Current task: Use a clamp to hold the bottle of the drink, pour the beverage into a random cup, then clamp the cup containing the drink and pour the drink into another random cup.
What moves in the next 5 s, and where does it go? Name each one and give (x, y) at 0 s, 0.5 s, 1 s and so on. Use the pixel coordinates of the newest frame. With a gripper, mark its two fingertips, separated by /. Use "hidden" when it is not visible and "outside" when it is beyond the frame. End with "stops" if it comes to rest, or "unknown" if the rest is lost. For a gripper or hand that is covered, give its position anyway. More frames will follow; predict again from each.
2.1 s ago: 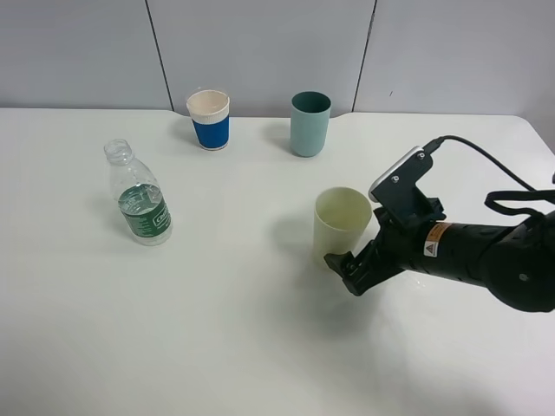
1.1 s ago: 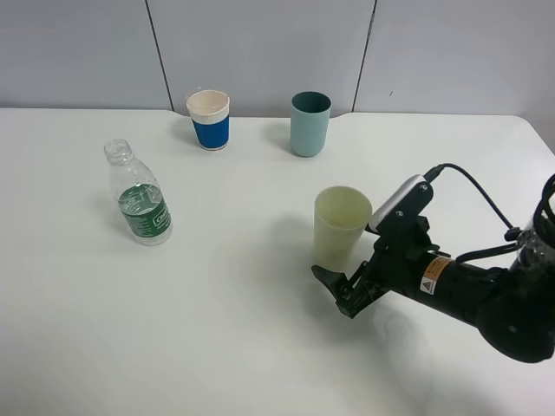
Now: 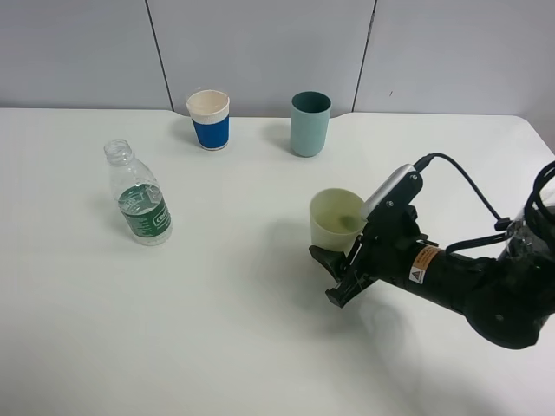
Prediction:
pale green plastic cup: (337, 228) (356, 211) (404, 172) (419, 141) (426, 103) (427, 82) (410, 76) (387, 71) (365, 66) (360, 61) (361, 56)
black robot gripper: (310, 249)/(352, 231) (326, 225)/(367, 216) (371, 185)/(407, 184) (388, 151)/(418, 147) (400, 110)/(428, 104) (400, 91)/(430, 83) (385, 88)/(413, 75) (366, 87)/(393, 68) (348, 85)/(372, 62) (346, 82)/(368, 57) (347, 76)/(369, 51)

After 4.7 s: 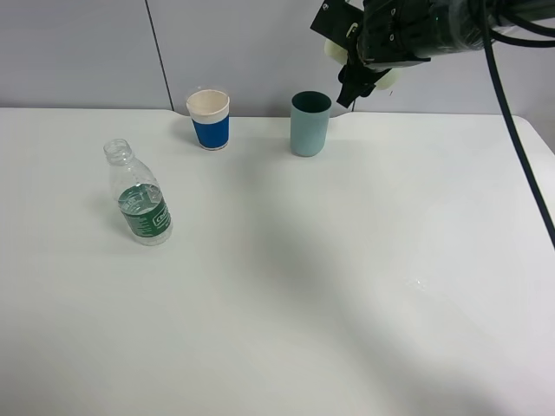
pale green plastic cup: (361, 59) (361, 54) (361, 49) (361, 43) (362, 39) (363, 35) (363, 32) (363, 31) (363, 29) stops
black robot gripper: (347, 80)/(369, 55) (348, 74)/(369, 49) (349, 69)/(369, 42) (352, 67)/(367, 35) (355, 65)/(366, 30) (356, 62)/(366, 26) (357, 60)/(365, 22) (359, 59)/(364, 20) (360, 58)/(364, 19) stops

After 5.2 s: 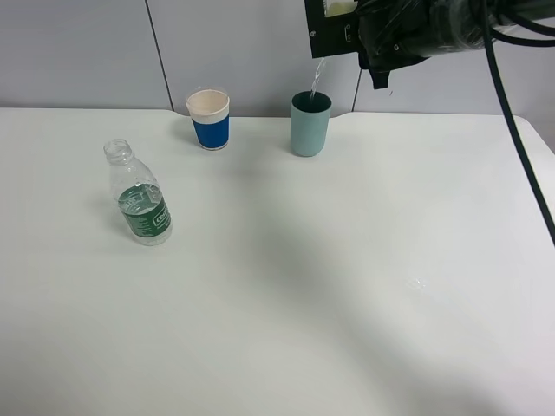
pale green plastic cup: (362, 25) (361, 24) (361, 27) (348, 35) (301, 28) (255, 23) (218, 40) (227, 88) (242, 126) (253, 156) (254, 166)
black robot gripper: (363, 56)/(361, 15) (363, 56)/(357, 14) (361, 57)/(358, 17) (336, 60)/(352, 27) (282, 48)/(307, 26) (228, 37)/(263, 25) (193, 50)/(233, 41) (203, 111)/(243, 95) (218, 146)/(257, 131) (228, 171)/(268, 158) (226, 182)/(271, 164)

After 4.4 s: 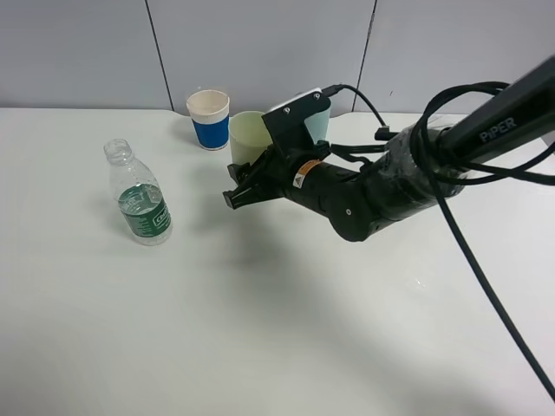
pale green plastic cup: (253, 153) (254, 163) (254, 174) stops
black robot gripper: (229, 168)/(267, 156) (227, 179)/(270, 162) (225, 190)/(273, 169) (239, 147)/(283, 128) (263, 68)/(297, 57) (372, 24)/(403, 19) (447, 2)/(477, 1) outside outside outside outside

